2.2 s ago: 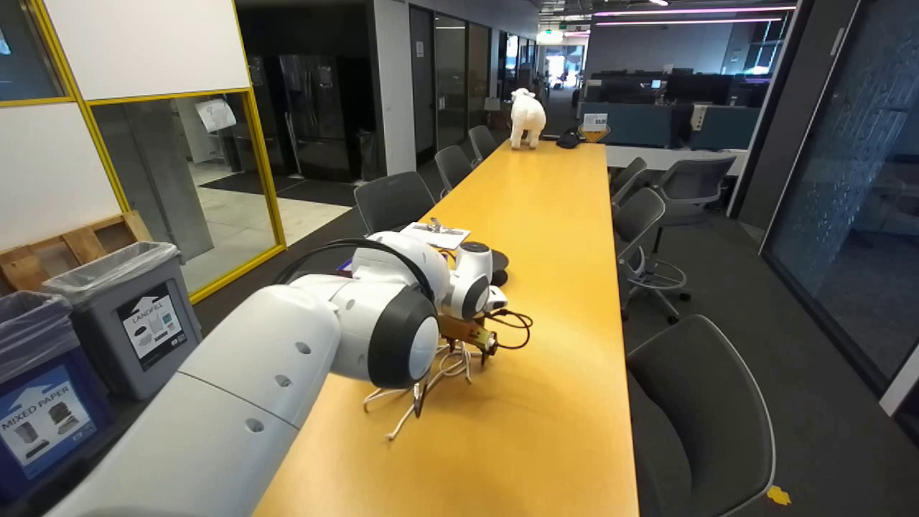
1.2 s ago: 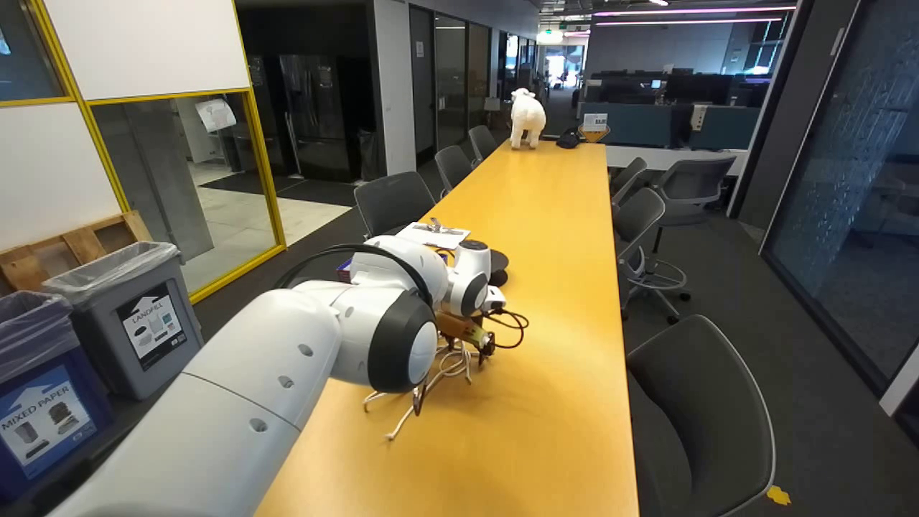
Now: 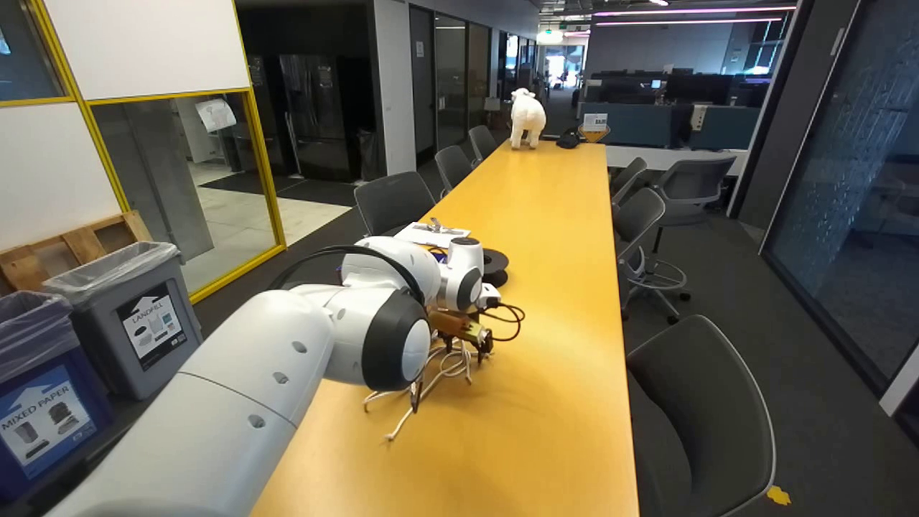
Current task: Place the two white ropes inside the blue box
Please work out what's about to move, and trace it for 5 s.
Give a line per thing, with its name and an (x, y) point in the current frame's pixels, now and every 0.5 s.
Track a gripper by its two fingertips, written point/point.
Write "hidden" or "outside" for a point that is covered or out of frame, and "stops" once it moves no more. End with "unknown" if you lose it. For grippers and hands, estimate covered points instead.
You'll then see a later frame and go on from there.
white rope: (437, 376) (437, 376) (438, 376) (435, 379) (435, 373) (432, 354) (427, 323) (422, 297) (418, 271) (420, 265) (422, 274)
white rope: (415, 369) (415, 369) (415, 369) (416, 369) (419, 367) (415, 357) (415, 333) (411, 300) (407, 267) (411, 263) (415, 276)
gripper: (480, 361)/(451, 352) (482, 360)/(453, 352) (476, 359)/(460, 354) (468, 356)/(466, 356) (464, 347)/(461, 346) (446, 313)/(443, 312) (426, 257)/(423, 256) (395, 192)/(392, 191) (373, 161)/(371, 159) (393, 142)/(391, 141) (406, 158)/(405, 157)

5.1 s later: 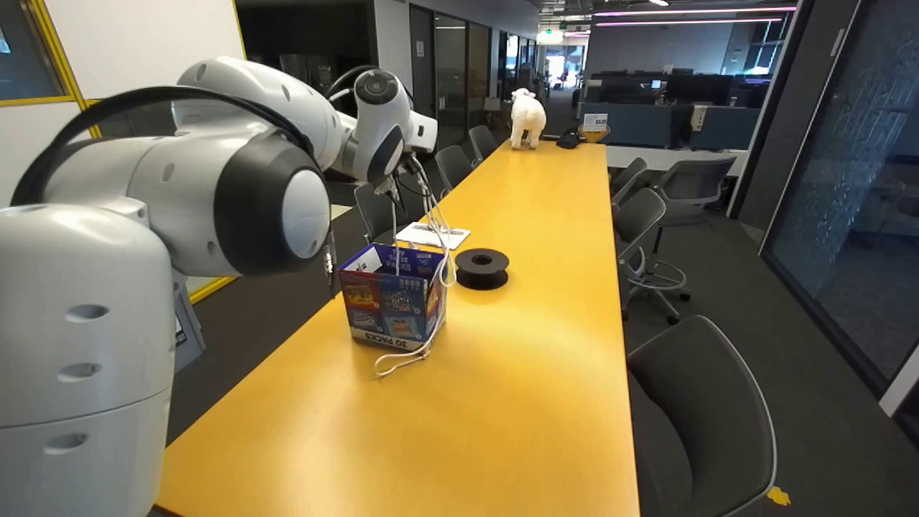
white rope: (422, 276) (423, 284) (424, 290) (425, 296) (427, 300) stops
white rope: (415, 279) (414, 291) (415, 298) (417, 305) (418, 308) stops
gripper: (406, 165)/(405, 163) (388, 196)/(386, 195) (372, 222)/(371, 220) (376, 251)/(374, 250) (376, 275)/(374, 274) (384, 286)/(366, 280) (399, 263)/(369, 258) (432, 243)/(406, 232) (464, 267)/(446, 251) (462, 292)/(454, 272) (465, 276)/(465, 254)

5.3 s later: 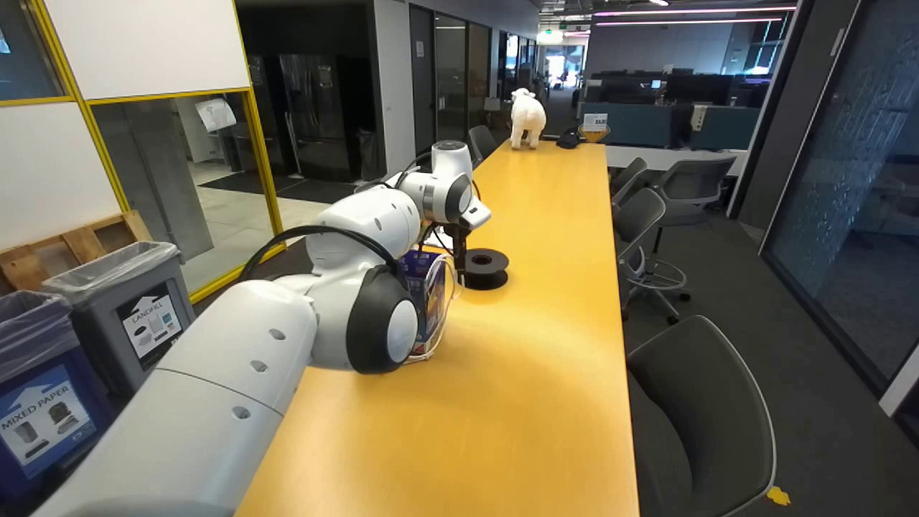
white rope: (427, 306) (427, 306) (427, 306) (427, 306) (428, 306) (430, 304) (431, 298) (430, 286) (421, 252) (412, 217) (410, 184)
white rope: (419, 313) (419, 313) (419, 313) (419, 313) (420, 313) (421, 309) (423, 303) (421, 290) (411, 255) (400, 221) (394, 189)
gripper: (463, 274)/(463, 251) (456, 270)/(456, 247) (450, 275)/(446, 252) (448, 280)/(444, 257) (449, 280)/(445, 257) (448, 277)/(446, 267) (450, 270)/(450, 269) (450, 251)/(449, 249) (430, 205)/(429, 204) (399, 151)/(398, 150) (407, 97)/(406, 95)

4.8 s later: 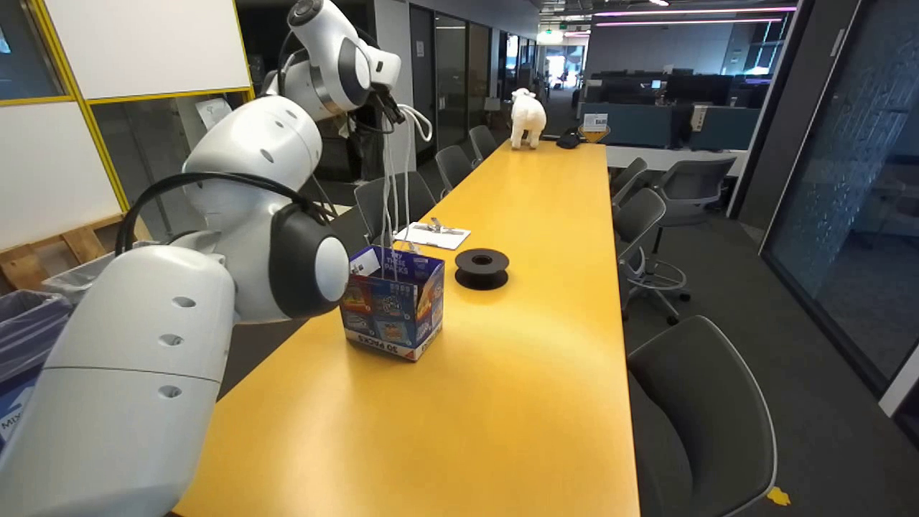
white rope: (406, 197) (416, 166) (425, 135) (413, 122) (388, 114) (367, 110) (359, 109) (371, 114) (390, 120) (417, 131) (425, 149)
white rope: (393, 200) (395, 174) (397, 148) (397, 138) (362, 126) (333, 121) (345, 126) (359, 132) (378, 139) (403, 151) (409, 166)
gripper: (403, 118)/(402, 117) (408, 72)/(407, 71) (416, 35)/(415, 34) (411, 15)/(410, 13) (368, 10)/(367, 9) outside outside outside (395, 3)/(394, 2) (418, 31)/(417, 30) (423, 64)/(422, 63)

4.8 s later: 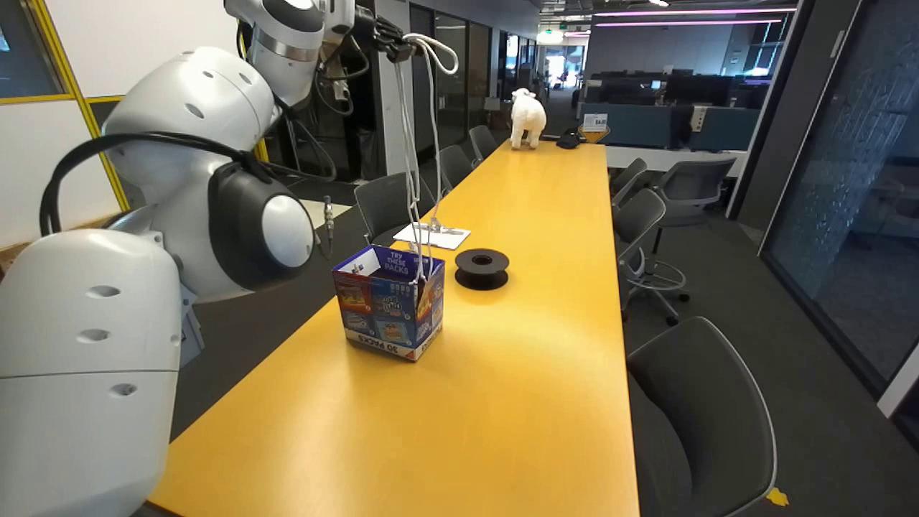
white rope: (428, 141) (420, 161) (421, 185) (422, 210) (404, 231) (391, 254) (397, 274) (401, 287) hidden hidden hidden
white rope: (412, 159) (404, 177) (408, 199) (411, 221) (395, 240) (378, 260) (388, 279) (395, 292) hidden hidden hidden
gripper: (424, 48)/(423, 47) (420, 86)/(419, 85) (426, 126)/(426, 125) (423, 167)/(422, 166) (402, 196)/(402, 196) (387, 227)/(386, 226) (400, 257)/(399, 256) (414, 276)/(413, 274) (421, 283)/(407, 274) (436, 254)/(408, 246) (437, 241)/(407, 236)

